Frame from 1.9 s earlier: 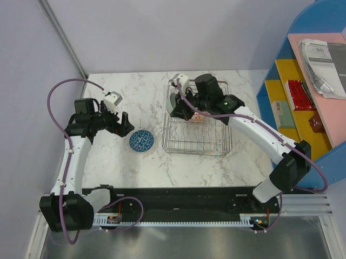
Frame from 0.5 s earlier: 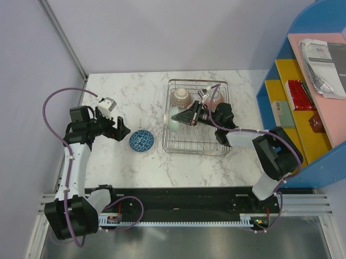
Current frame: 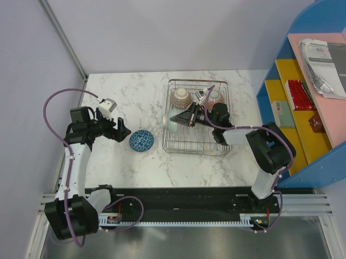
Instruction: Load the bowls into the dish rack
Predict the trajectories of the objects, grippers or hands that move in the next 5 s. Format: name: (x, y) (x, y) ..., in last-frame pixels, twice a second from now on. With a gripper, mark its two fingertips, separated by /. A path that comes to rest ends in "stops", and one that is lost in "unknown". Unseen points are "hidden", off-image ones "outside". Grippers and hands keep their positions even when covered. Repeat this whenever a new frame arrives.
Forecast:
pale green bowl: (171, 121) (172, 120) (173, 120) (173, 121) (174, 121) (175, 123) (178, 127) stops
robot's left gripper: (116, 124)/(130, 131) (116, 124)/(130, 131) (116, 124)/(130, 131) (116, 124)/(130, 131) (117, 124)/(131, 131) (117, 124)/(131, 131) (117, 124)/(131, 131) (118, 127)/(131, 133) (120, 135)/(132, 140) (126, 137)/(137, 143) (128, 133)/(139, 140)
robot's right gripper: (171, 119)/(171, 119) (172, 118)/(172, 118) (173, 118)/(173, 118) (173, 118)/(175, 120) (174, 119)/(179, 121) (176, 120)/(181, 122) (178, 122)/(184, 124) (178, 117)/(188, 118) (182, 117)/(192, 116) (184, 114)/(195, 111) (183, 107)/(193, 97)

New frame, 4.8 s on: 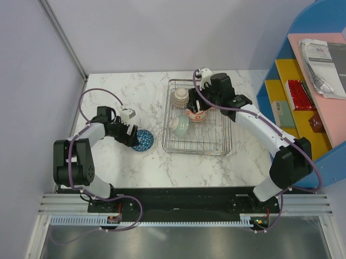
red diamond-patterned bowl with blue interior: (142, 140) (142, 140) hidden hidden hidden hidden hidden (184, 97) (198, 113) (204, 117) (206, 120)
robot's left gripper: (127, 137)/(139, 143) (119, 121)/(132, 127) (86, 132)/(99, 127) (87, 129)/(100, 125) (88, 129)/(101, 125) stops
robot's right gripper: (187, 106)/(198, 100) (166, 130)/(170, 116) (152, 159)/(149, 144) (147, 158)/(143, 146) (145, 151)/(145, 151) (141, 156)/(141, 156) (151, 98)/(151, 98) (183, 95)/(183, 95) (198, 113)/(198, 113) (202, 119)/(202, 119) (204, 120)/(204, 120)

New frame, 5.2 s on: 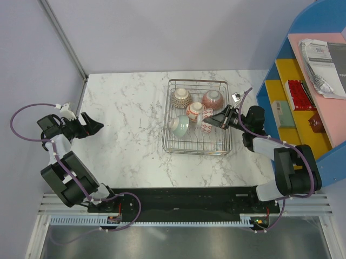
pale green bowl: (180, 126) (180, 125) (180, 124) (182, 124) (185, 124) stops
red diamond-patterned bowl with blue interior: (205, 121) (208, 120) (212, 124) (215, 125) (217, 124) stops
wire dish rack: (197, 117) (198, 116) (198, 115) (201, 114) (203, 113) stops
robot's right gripper: (205, 120)/(205, 120) (207, 119)/(208, 119) (209, 119)/(213, 121) (209, 118)/(215, 121) (209, 118)/(220, 120) (206, 118)/(221, 119) (208, 119)/(223, 119) (211, 118)/(226, 117) (214, 114)/(230, 110) (225, 98)/(243, 95) (221, 108)/(235, 108)

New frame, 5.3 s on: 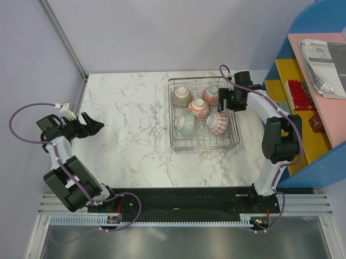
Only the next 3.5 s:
pale green bowl: (185, 124) (180, 125) (172, 128) (169, 128) stops
red diamond-patterned bowl with blue interior: (217, 123) (213, 126) (205, 129) (202, 129) stops
wire dish rack: (203, 114) (198, 115) (190, 118) (188, 119) stops
brown patterned bowl: (182, 97) (180, 98) (173, 100) (170, 100) stops
pink bowl: (212, 96) (210, 98) (204, 101) (201, 101) stops
orange and white bowl: (199, 108) (196, 111) (189, 113) (186, 113) stops
robot's right gripper: (218, 111)/(232, 111) (211, 114)/(226, 113) (205, 117)/(219, 115) (202, 115)/(216, 113) (200, 114)/(214, 111) (204, 98)/(221, 94) (224, 109)/(242, 96) (235, 126)/(255, 114)

